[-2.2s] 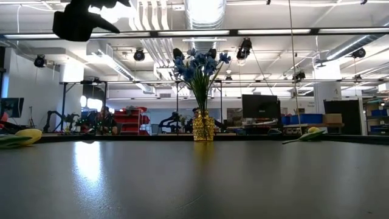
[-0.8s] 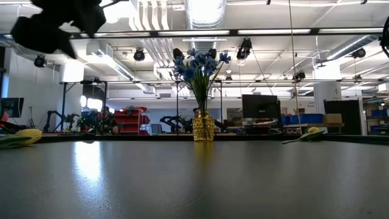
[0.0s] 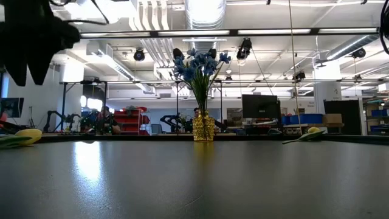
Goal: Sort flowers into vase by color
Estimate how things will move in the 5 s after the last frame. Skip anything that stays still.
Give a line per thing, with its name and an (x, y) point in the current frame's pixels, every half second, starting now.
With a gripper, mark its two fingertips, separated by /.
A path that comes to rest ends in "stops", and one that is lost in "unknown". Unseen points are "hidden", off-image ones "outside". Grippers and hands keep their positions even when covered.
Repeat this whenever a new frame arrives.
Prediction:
yellow tulip: (18, 139) (18, 139) (18, 139) (17, 140) (60, 115) hidden hidden (353, 19) hidden hidden hidden
left gripper: (21, 86)/(39, 85) (25, 109)/(52, 109) (28, 133)/(64, 133) (38, 141)/(66, 143) (77, 111)/(88, 111) outside outside outside outside outside outside

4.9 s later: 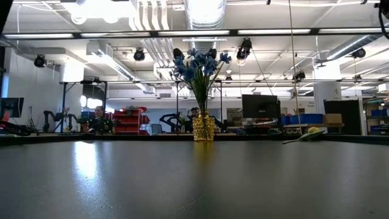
red tulip: hidden hidden hidden hidden hidden hidden (56, 72) hidden hidden (317, 9) hidden

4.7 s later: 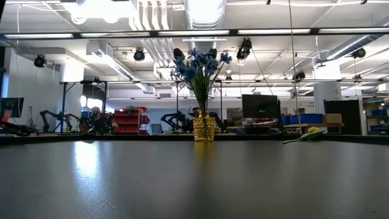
left gripper: outside outside outside outside outside (158, 2)/(162, 1) (126, 14)/(136, 7) (126, 46)/(133, 35) (132, 46)/(135, 34) (109, 42)/(108, 29) (97, 43)/(96, 30)
right gripper: outside outside outside outside outside outside outside outside (260, 23)/(278, 29) (271, 64)/(290, 68) (290, 109)/(311, 110)

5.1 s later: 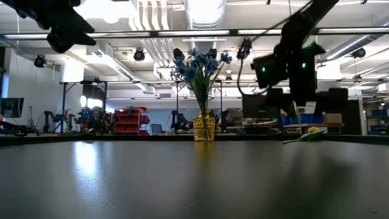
yellow tulip: (308, 135) (308, 135) (307, 136) (275, 110) (283, 134) (287, 140) (289, 144) hidden hidden hidden hidden
left gripper: (96, 44)/(94, 30) (97, 52)/(100, 41) (97, 52)/(101, 43) (109, 27)/(106, 11) (114, 18)/(111, 1) (127, 11)/(125, 2) (135, 6)/(132, 3) outside outside outside outside
right gripper: (294, 118)/(315, 119) (298, 138)/(314, 139) (305, 140)/(309, 140) (274, 111)/(277, 111) (288, 138)/(294, 139) (283, 144)/(287, 145) (280, 148)/(284, 149) outside outside outside outside

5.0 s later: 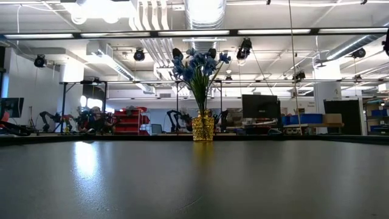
left gripper: outside outside outside outside (123, 0)/(122, 0) (122, 1)/(121, 0) (117, 17)/(116, 14) (115, 37)/(115, 33) (113, 52)/(113, 47) (108, 53)/(108, 48) (100, 48)/(99, 44)
right gripper: outside outside outside outside outside outside (333, 0)/(334, 0) (319, 13)/(320, 11) (305, 34)/(305, 29) (303, 47)/(304, 42) (303, 49)/(304, 44)

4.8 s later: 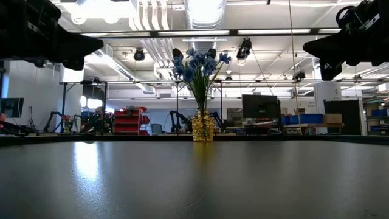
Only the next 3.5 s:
left gripper: (103, 46)/(103, 41) (95, 51)/(94, 47) (90, 58)/(89, 54) (91, 66)/(90, 61) (92, 71)/(91, 66) stops

